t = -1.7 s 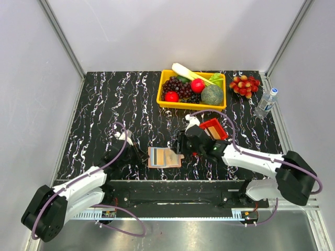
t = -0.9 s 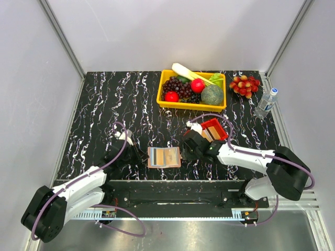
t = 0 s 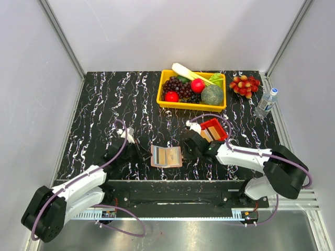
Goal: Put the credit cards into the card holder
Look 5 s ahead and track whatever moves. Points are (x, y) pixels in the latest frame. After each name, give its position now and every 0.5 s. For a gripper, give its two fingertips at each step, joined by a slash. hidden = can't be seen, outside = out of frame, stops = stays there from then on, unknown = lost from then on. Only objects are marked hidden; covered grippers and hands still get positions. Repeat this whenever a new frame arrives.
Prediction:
pink card holder: (166, 157) (171, 156) (175, 156) stops
robot's left gripper: (151, 154)/(151, 154) (165, 153)/(167, 153) (172, 158)/(173, 158) (177, 159)/(178, 159) stops
robot's right gripper: (183, 153)/(183, 153) (182, 154)/(182, 154) (187, 152)/(187, 152) (185, 153)/(185, 153) (181, 155)/(183, 155) (182, 153)/(183, 153) (182, 152)/(184, 153) (180, 149)/(185, 149) (183, 148)/(188, 148) (184, 151)/(187, 151) (186, 151)/(186, 151)

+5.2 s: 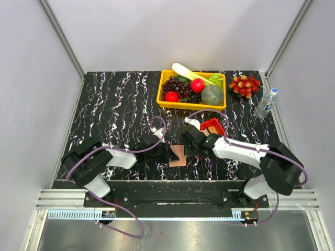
robot's right gripper: (185, 152)/(185, 152) (182, 152)/(184, 152) (184, 152)/(184, 152) (182, 152)/(182, 152) (181, 152)/(181, 152) (180, 152)/(180, 152) (178, 151)/(178, 151) (178, 151)/(178, 151) (179, 151)/(179, 151) (178, 152)/(178, 152) (176, 149)/(182, 149)

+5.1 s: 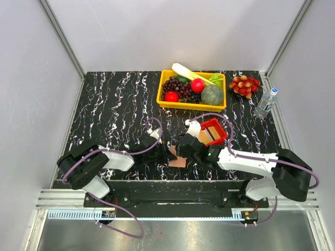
robot's right gripper: (176, 147)/(183, 147) (182, 156)/(187, 155) (183, 157)/(188, 156) (182, 155)/(186, 154) (185, 153)/(185, 153) (183, 154)/(183, 154) (182, 153)/(182, 153) (182, 154)/(182, 154) (181, 155)/(181, 155) (181, 155)/(181, 155) (180, 153)/(180, 153)

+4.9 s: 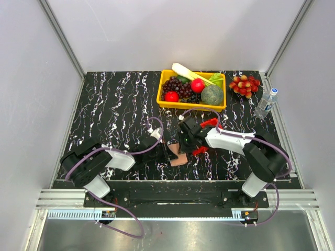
robot's left gripper: (177, 157)/(177, 157) (177, 157)/(177, 157) (175, 158)/(175, 158) (175, 158)/(175, 158) (167, 152)/(174, 151) (153, 153)/(167, 151) (151, 155)/(164, 153) (156, 154)/(168, 152) (162, 151)/(170, 150) (164, 151)/(174, 149) (168, 150)/(176, 149)
robot's right gripper: (180, 153)/(180, 153) (178, 153)/(178, 153) (181, 144)/(182, 144) (185, 153)/(185, 153) (188, 151)/(193, 152) (182, 153)/(187, 153) (182, 147)/(182, 147) (177, 150)/(177, 150) (177, 150)/(177, 150) (178, 147)/(178, 147) (181, 146)/(181, 146)

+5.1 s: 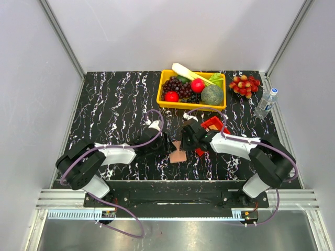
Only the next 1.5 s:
robot's left gripper: (168, 150)/(176, 149) (167, 149)/(177, 147) (147, 139)/(162, 135) (136, 145)/(152, 141)
robot's right gripper: (181, 148)/(181, 148) (180, 148)/(180, 148) (184, 134)/(189, 134) (187, 145)/(192, 145)

